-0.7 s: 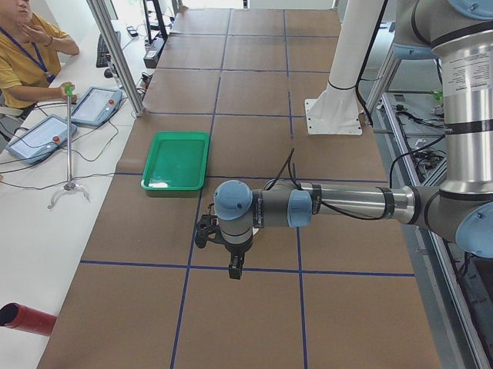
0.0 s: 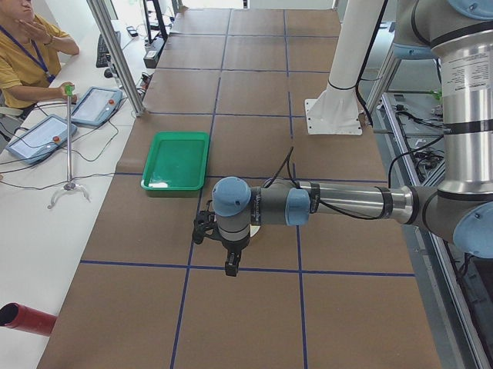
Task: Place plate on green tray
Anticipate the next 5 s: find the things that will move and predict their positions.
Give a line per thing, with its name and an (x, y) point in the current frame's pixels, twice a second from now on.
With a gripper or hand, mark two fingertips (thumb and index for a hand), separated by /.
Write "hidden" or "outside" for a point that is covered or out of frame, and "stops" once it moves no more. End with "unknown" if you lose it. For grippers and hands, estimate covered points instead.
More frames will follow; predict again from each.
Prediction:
white plate with yellow utensil: (241, 222) (241, 222) (241, 219) (240, 215) (240, 213) (241, 211) (242, 201) (238, 182) (216, 171) (194, 161) (182, 155)
black robot gripper: (228, 274)/(234, 275) (227, 270)/(234, 270) (227, 264)/(233, 265) (226, 259)/(231, 260) (227, 254)/(232, 254) (229, 248)/(234, 249) (231, 236)/(235, 237) (226, 214)/(231, 215) (204, 199)/(208, 199) (181, 183)/(186, 183) (170, 174)/(175, 175)
human hand on the left: (32, 22)/(18, 21) (34, 28)/(29, 32) (35, 29)/(31, 33) (33, 29)/(27, 29) (33, 28)/(26, 28) stops

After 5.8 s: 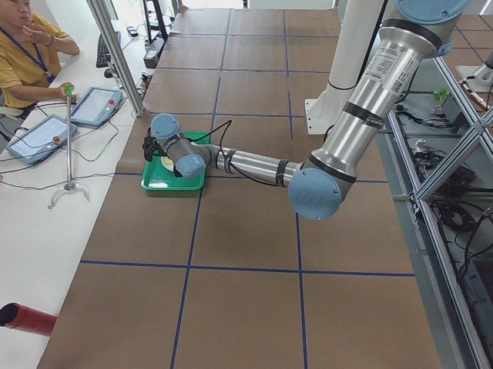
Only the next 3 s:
black robot gripper: (176, 176)/(181, 177) (192, 210)/(199, 211) (204, 235)/(211, 236) (214, 252)/(220, 253) (223, 270)/(229, 271) stops

